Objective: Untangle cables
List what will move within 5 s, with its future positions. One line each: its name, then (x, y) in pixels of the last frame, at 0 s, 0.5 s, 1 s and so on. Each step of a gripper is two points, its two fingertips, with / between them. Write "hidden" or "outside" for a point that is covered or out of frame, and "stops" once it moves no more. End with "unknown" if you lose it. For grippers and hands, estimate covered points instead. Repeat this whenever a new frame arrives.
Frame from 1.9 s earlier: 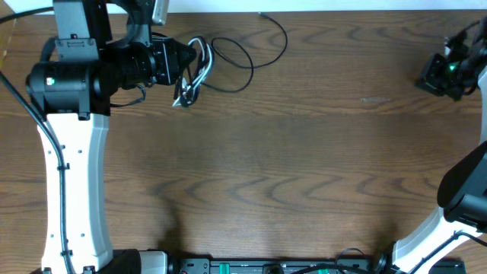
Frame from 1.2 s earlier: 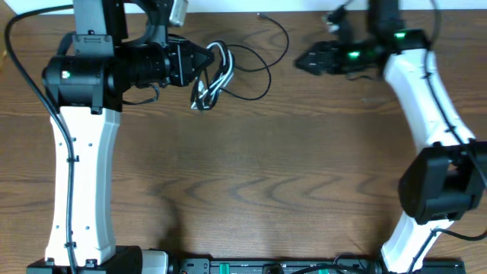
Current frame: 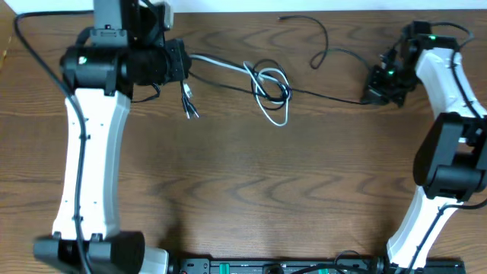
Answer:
white cable: (251, 83) (282, 137) (285, 139) (286, 139) (286, 139) (286, 139) (287, 139) (289, 139) (289, 136) (291, 116) (278, 104)
long black cable: (297, 70) (314, 97) (307, 99) (306, 99) (306, 99) (306, 99) (306, 99) (307, 99) (305, 97) (298, 90) (286, 84)
short black cable: (242, 83) (270, 135) (271, 135) (272, 135) (272, 135) (272, 135) (272, 135) (275, 135) (275, 134) (270, 131) (263, 125)
robot's left gripper: (186, 63)/(188, 63) (203, 100)/(223, 98) (221, 96)/(245, 97) (239, 116)/(261, 117) (263, 128)/(283, 130) (272, 137)/(290, 139) (271, 131)/(285, 132) (282, 139)/(290, 140) (286, 126)/(287, 126) (290, 95)/(291, 95) (273, 76)/(275, 76)
robot's right gripper: (364, 101)/(364, 101) (361, 103)/(361, 103) (338, 94)/(352, 98) (332, 93)/(350, 99) (331, 94)/(351, 100) (329, 95)/(349, 101) (329, 95)/(350, 101) (324, 96)/(345, 102) (317, 95)/(332, 98) (310, 65)/(332, 63) (291, 78)/(310, 74)

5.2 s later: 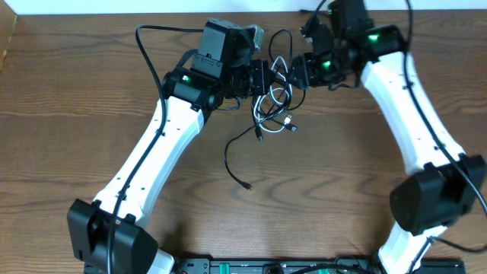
white cable: (273, 99) (281, 93) (243, 78) (298, 87) (288, 85) (289, 88) (293, 90) (299, 91) (305, 93) (292, 101) (291, 105)
long black cable: (282, 82) (294, 77) (308, 72) (310, 80) (286, 70) (287, 74) (294, 76) (304, 79) (314, 82) (304, 90) (306, 94)
short black cable: (261, 123) (274, 109) (294, 97) (292, 108) (277, 100) (279, 102) (284, 107) (294, 114) (304, 122) (289, 131) (286, 135)
robot's left gripper: (273, 76)/(275, 76) (258, 63)/(259, 63) (161, 59)/(162, 59) (115, 80)/(116, 79) (210, 80)/(229, 80) (260, 85)/(276, 87) (274, 91)/(288, 91) (271, 91)/(272, 91) (221, 59)/(222, 59) (220, 58)/(223, 58) (266, 89)/(270, 89)
robot's right gripper: (287, 80)/(305, 79) (300, 100)/(315, 102) (325, 99)/(337, 101) (331, 100)/(331, 100) (308, 78)/(308, 78) (304, 78)/(304, 78) (304, 78)/(304, 78) (323, 81)/(323, 81) (359, 98)/(359, 98) (318, 101)/(328, 103) (321, 84)/(351, 90)

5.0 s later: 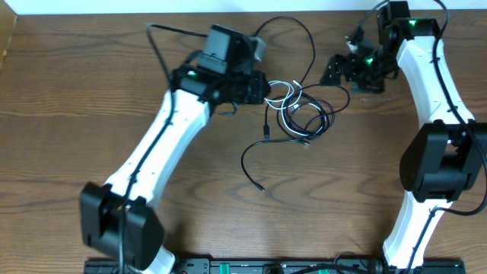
white cable: (291, 105) (291, 105) (291, 105) (290, 104) (287, 101) (285, 97) (280, 87) (275, 76) (279, 80) (326, 81) (306, 94)
long black cable: (306, 94) (306, 94) (306, 94) (303, 92) (297, 85) (291, 78) (287, 69) (284, 61) (285, 62) (312, 75) (308, 95)
short black cable: (286, 135) (286, 135) (286, 135) (286, 132) (286, 123) (285, 114) (283, 101) (281, 89) (283, 89) (314, 103) (301, 119)
robot's left gripper: (266, 89)/(270, 89) (291, 107)/(300, 110) (321, 125)/(329, 132) (324, 134)/(331, 142) (319, 134)/(324, 139) (308, 91)/(309, 92) (286, 62)/(287, 62) (289, 48)/(290, 48) (275, 40)/(276, 40) (177, 7)/(178, 7) (183, 31)/(184, 30)
robot's right gripper: (321, 84)/(351, 90) (359, 84)/(392, 93) (357, 86)/(391, 94) (357, 86)/(391, 94) (357, 87)/(391, 94) (345, 79)/(374, 89) (299, 54)/(321, 54) (285, 52)/(307, 54) (298, 58)/(299, 59) (358, 78)/(358, 78) (325, 84)/(325, 84)

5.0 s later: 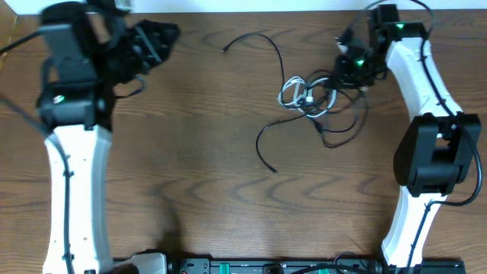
white cable: (306, 94) (301, 87) (298, 93) (298, 93) (298, 93) (299, 92) (307, 89) (320, 92) (319, 101) (307, 108) (300, 112)
long black cable: (308, 95) (301, 91) (300, 98) (299, 100) (297, 101) (299, 93) (303, 80) (307, 84) (302, 95) (294, 98) (290, 99)
short black cable: (301, 119) (296, 112) (293, 117) (293, 118) (293, 119) (301, 110) (313, 94) (330, 95) (339, 102) (330, 107) (322, 110)
robot's left gripper: (183, 31)/(184, 30) (261, 63)/(276, 62) (264, 68)/(285, 65) (276, 76)/(297, 79) (281, 87)/(289, 89) (278, 75)/(279, 76) (260, 54)/(262, 54) (192, 24)/(193, 24) (145, 29)/(147, 29) (244, 56)/(253, 55) (287, 73)/(303, 73)
robot's right gripper: (325, 84)/(325, 84) (316, 73)/(316, 73) (308, 80)/(308, 80) (304, 84)/(304, 84) (303, 85)/(303, 85) (321, 83)/(321, 83) (357, 82)/(358, 82) (360, 81)/(360, 81) (351, 86)/(352, 86) (320, 87)/(320, 87) (319, 86)/(319, 86)

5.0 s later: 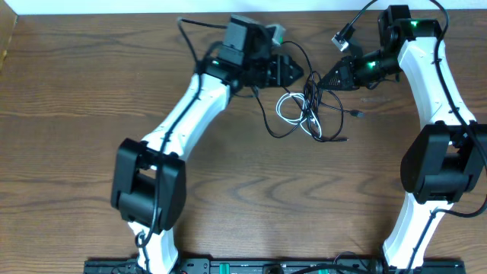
white cable: (300, 112) (300, 112) (302, 115) (282, 110) (272, 113) (264, 117) (275, 108) (292, 93) (305, 86) (305, 100) (306, 101)
long black cable: (290, 99) (288, 99) (288, 100) (280, 94) (275, 94) (272, 95) (263, 89) (250, 78) (256, 91) (271, 116) (275, 117)
short black cable: (322, 110) (322, 110) (321, 113) (301, 118) (293, 123) (288, 128) (278, 112) (263, 84) (269, 84) (274, 90) (274, 91)
robot's left gripper: (287, 73)/(303, 73) (300, 91)/(316, 90) (297, 101)/(298, 101) (279, 62)/(280, 62) (270, 28)/(272, 29) (257, 24)/(258, 24) (231, 25)/(232, 25) (116, 48)/(118, 47) (90, 77)/(92, 76) (151, 77)/(173, 75) (246, 67)/(265, 73)
robot's right gripper: (319, 86)/(319, 86) (319, 86)/(319, 86) (329, 85)/(329, 85) (326, 87)/(349, 89) (308, 82)/(331, 82) (291, 96)/(302, 96) (302, 112)/(302, 112) (377, 65)/(377, 65) (398, 50)/(398, 50) (338, 60)/(338, 60) (340, 66)/(340, 66)

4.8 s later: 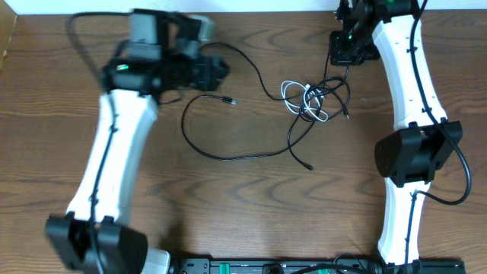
white cable: (305, 100) (306, 101) (308, 103) (302, 99) (272, 66) (257, 58) (258, 89) (269, 107) (282, 114) stops
long black cable: (275, 117) (275, 117) (275, 117) (275, 112) (273, 93) (278, 87) (296, 114) (299, 131) stops
short black cable: (274, 91) (274, 91) (274, 91) (270, 88) (259, 68) (244, 61) (242, 76) (244, 90) (240, 105) stops
robot's left gripper: (212, 64)/(232, 69) (287, 81)/(308, 91) (297, 88)/(317, 98) (301, 99)/(302, 100) (269, 39)/(270, 40) (199, 21)/(201, 21) (161, 22)/(163, 22) (196, 48)/(204, 48) (195, 59)/(221, 64) (290, 87)/(307, 105) (301, 106)/(312, 122)
robot's right gripper: (338, 63)/(338, 63) (340, 66)/(340, 66) (342, 66)/(342, 66) (345, 66)/(345, 66) (361, 78)/(361, 78) (361, 84)/(361, 84) (387, 93)/(387, 93) (346, 92)/(366, 94) (340, 89)/(368, 92) stops

